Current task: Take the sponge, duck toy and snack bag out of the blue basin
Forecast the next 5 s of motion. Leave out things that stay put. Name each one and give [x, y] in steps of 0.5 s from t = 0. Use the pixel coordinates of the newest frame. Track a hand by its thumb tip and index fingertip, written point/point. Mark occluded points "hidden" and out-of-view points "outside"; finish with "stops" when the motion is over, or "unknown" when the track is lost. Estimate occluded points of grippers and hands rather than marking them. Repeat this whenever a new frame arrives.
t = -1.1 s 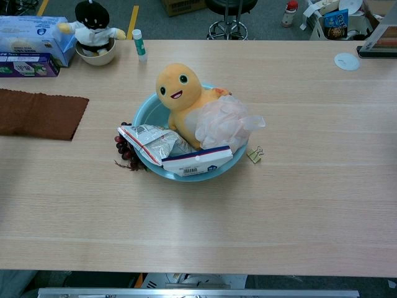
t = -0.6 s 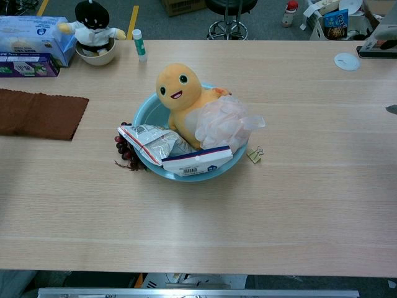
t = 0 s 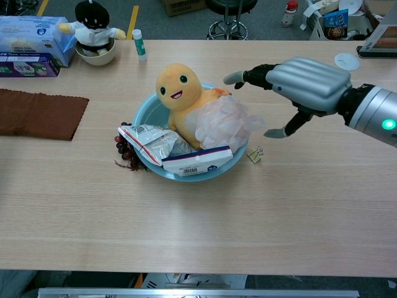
pale pink mesh bath sponge: [225, 123] [223, 125] [224, 115] [268, 54] [271, 67] [247, 61] [248, 65] stops
yellow-orange plush toy: [192, 107] [192, 107] [193, 106] [194, 107] [194, 107] [194, 107] [194, 107] [195, 107] [215, 87] [262, 54] [281, 75]
five-fingered robot hand: [264, 134]/[224, 81] [240, 147]/[199, 104] [235, 118]/[216, 91] [275, 51]/[265, 22] [276, 68]/[258, 29] [244, 83]/[213, 24] [208, 100]/[167, 42] [190, 104]/[157, 63] [207, 75]/[185, 51] [257, 37]/[236, 14] [280, 62]/[264, 21]

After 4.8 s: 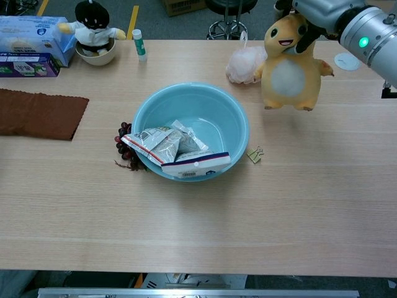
yellow-orange plush toy: [290, 65] [267, 91] [238, 86] [238, 86] [238, 86] [238, 86] [238, 86] [239, 86] [248, 84] stops
silver snack bag: [165, 143] [165, 143] [165, 143] [165, 143] [165, 143] [166, 144] [172, 126] [226, 63] [296, 42] [305, 86] [288, 109]
white pouch with blue print: [195, 163] [195, 163] [195, 163] [195, 163] [195, 163] [194, 166] [193, 163] [190, 147] stops
five-fingered robot hand: [285, 51]/[276, 19] [273, 78]/[246, 25] [238, 94]/[199, 35] [200, 135]/[151, 85] [187, 152]/[137, 107] [179, 155]/[145, 127] [180, 136]/[154, 108] [231, 72]/[211, 36] [300, 50]/[282, 14] [318, 79]/[296, 45] [324, 69]/[301, 26]

